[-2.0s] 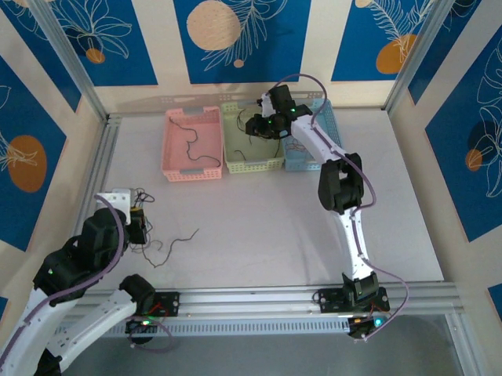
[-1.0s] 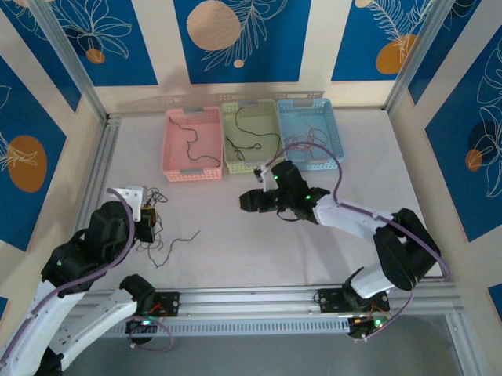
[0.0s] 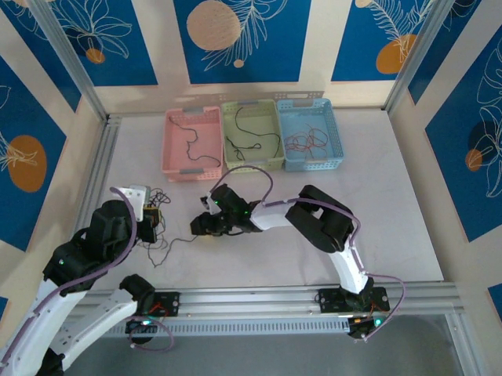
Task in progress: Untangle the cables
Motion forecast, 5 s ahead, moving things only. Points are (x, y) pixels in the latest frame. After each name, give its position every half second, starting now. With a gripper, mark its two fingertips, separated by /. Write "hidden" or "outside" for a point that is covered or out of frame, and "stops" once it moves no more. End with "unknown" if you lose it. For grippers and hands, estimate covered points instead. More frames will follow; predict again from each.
long black cable: (165, 239) (165, 239) (222, 207) (235, 209) (237, 212) (238, 215) (245, 213) (246, 218) (247, 222) stops
green cable: (160, 225) (161, 225) (187, 212) (192, 215) (198, 218) (196, 222) (209, 217) (208, 222) (207, 226) stops
short black cable: (158, 197) (158, 197) (157, 197) (155, 197) (138, 199) (133, 201) (153, 195) (167, 194) (181, 193) (187, 193) (187, 193)
thin dark cable: (153, 237) (154, 237) (156, 235) (161, 233) (156, 233) (154, 243) (163, 239) (172, 237) (181, 236) stops
thin dark cable: (157, 219) (158, 219) (162, 214) (162, 214) (153, 218) (149, 222) (161, 218) (171, 218) (182, 219) (186, 219) (186, 219)
robot's left gripper: (155, 209)/(156, 209) (155, 208)/(156, 209) (155, 209)/(156, 209) (154, 208)/(155, 208) (136, 210)/(137, 210) (129, 212)/(130, 212) (150, 206)/(151, 206) (180, 204)/(181, 204) stops
robot's right gripper: (191, 232)/(198, 232) (192, 237)/(192, 237) (297, 179)/(297, 179) (334, 200)/(334, 200) (350, 204)/(350, 205) (352, 208)/(352, 208) (352, 207)/(352, 207) (346, 190)/(354, 199) (263, 206)/(272, 207) (220, 231)/(229, 230) (207, 232)/(217, 233)

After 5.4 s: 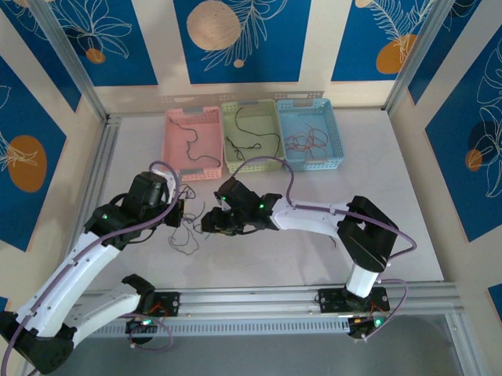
long black cable: (247, 224) (245, 219) (237, 193) (235, 209) (234, 225) (232, 241) stops
green cable: (207, 228) (214, 222) (251, 191) (259, 186) (267, 181) (275, 175) (240, 169) (205, 162) (191, 159) stops
short black cable: (187, 193) (186, 193) (185, 192) (180, 192) (175, 191) (169, 191) stops
thin dark cable: (185, 235) (185, 234) (187, 231) (183, 231) (178, 231) (174, 230) stops
thin dark cable: (186, 219) (186, 218) (187, 214) (180, 216) (174, 217) (168, 219) stops
robot's left gripper: (180, 205)/(181, 205) (179, 205)/(180, 205) (177, 203)/(178, 203) (165, 202)/(166, 202) (158, 202)/(159, 202) (157, 202)/(159, 202) (152, 200)/(153, 200) stops
robot's right gripper: (203, 229)/(212, 230) (212, 229)/(212, 229) (253, 196)/(254, 196) (305, 188)/(305, 188) (346, 186)/(346, 187) (280, 178)/(280, 178) (202, 143)/(202, 143) (195, 144)/(204, 143) (227, 190)/(236, 184) (203, 240)/(209, 228) (198, 238)/(200, 233)

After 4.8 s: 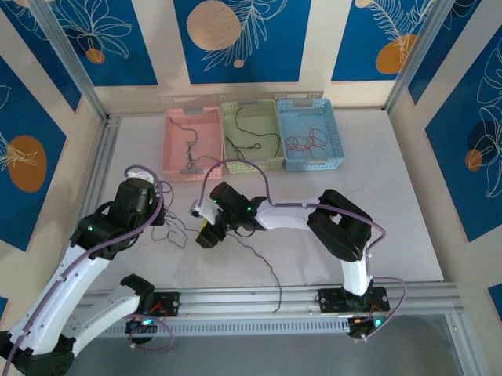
long black cable: (232, 241) (227, 237) (235, 235) (234, 229) (221, 207) (259, 166) (251, 138) (245, 121) (240, 126) (234, 137) (234, 137)
thin dark cable: (166, 219) (166, 219) (166, 219) (167, 216) (173, 215) stops
green basket: (253, 136) (253, 136) (253, 136) (253, 136) (253, 136) (253, 136) (253, 136) (253, 136) (253, 138) (253, 146) (254, 147)
robot's right gripper: (197, 241)/(202, 230) (201, 235)/(201, 235) (215, 232)/(215, 231) (213, 222)/(213, 222) (204, 196)/(205, 195) (246, 140)/(246, 140) (247, 81)/(247, 80) (254, 61)/(254, 61) (250, 91)/(250, 91) (233, 124)/(234, 124) (233, 132)/(234, 131)

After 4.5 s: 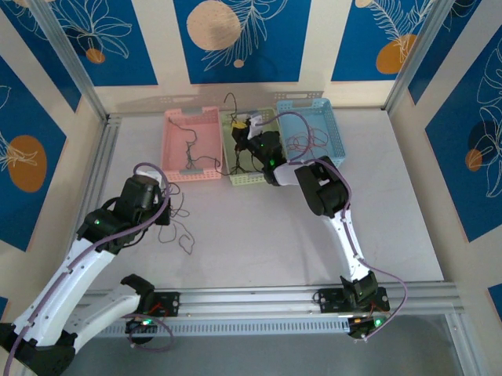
long black cable: (234, 137) (234, 137) (238, 137) (244, 138) (251, 139) (256, 139) (260, 139) stops
robot's right gripper: (233, 124)/(234, 124) (233, 131)/(234, 131) (235, 128)/(235, 127) (248, 118)/(248, 118) (249, 128)/(249, 128) (252, 130)/(253, 130) (259, 134)/(259, 134) (256, 137)/(263, 127) (250, 117)/(261, 106) (216, 221)/(220, 210) (193, 245)/(194, 234)

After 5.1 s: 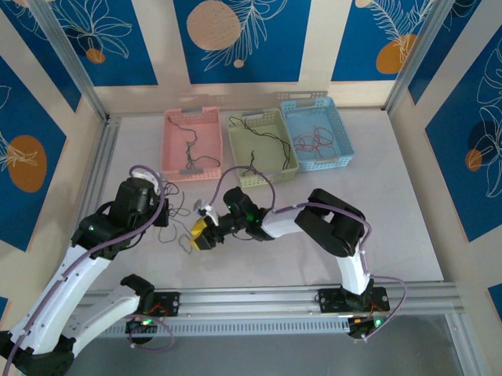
short black cable: (171, 190) (177, 207) (187, 204) (188, 204) (188, 202) (190, 175) (214, 137) (254, 133) (266, 147) (275, 159) (275, 159)
thin dark cable: (180, 233) (192, 237) (213, 237) (218, 233) (224, 227) (234, 220) (241, 215) stops
thin dark cable: (175, 215) (181, 225) (193, 239) (198, 237) (203, 233) (213, 225) (220, 219) stops
robot's left gripper: (161, 202)/(162, 202) (152, 201)/(171, 202) (152, 201)/(176, 203) (174, 203)/(197, 204) (178, 213)/(185, 214) (181, 181)/(181, 181) (216, 144)/(217, 144) (257, 127)/(257, 127) (244, 138)/(264, 139) (201, 186)/(220, 187) (201, 225)/(219, 226)
robot's right gripper: (190, 243)/(192, 233) (204, 230)/(204, 230) (228, 227)/(229, 227) (233, 216)/(234, 215) (235, 214)/(235, 214) (248, 207)/(248, 207) stops

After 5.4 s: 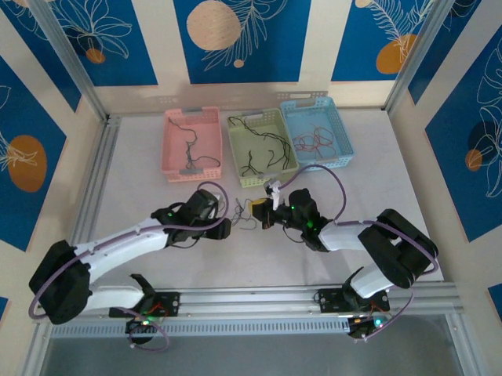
thin dark cable: (241, 215) (241, 215) (241, 215) (242, 207) (253, 204) (299, 212) (306, 187) (289, 104) (260, 115) (245, 116) (242, 70)
thin dark cable: (220, 219) (220, 219) (220, 219) (221, 215) (201, 223) (171, 264) stops
robot's left gripper: (213, 225)/(228, 227) (228, 221)/(238, 223) (229, 221)/(234, 222) (225, 215)/(226, 215) (191, 209)/(192, 209) (162, 208)/(162, 208) (178, 219)/(188, 219) (171, 227)/(195, 226) (163, 233)/(188, 229) (159, 237)/(185, 233) (158, 240)/(184, 235)
robot's right gripper: (250, 204)/(250, 204) (250, 204)/(250, 204) (250, 204)/(250, 204) (253, 203)/(253, 203) (284, 193)/(284, 193) (334, 187)/(335, 187) (342, 124)/(342, 124) (311, 29)/(311, 29) (269, 76)/(269, 76) (254, 74)/(255, 74) (260, 29)/(261, 29)

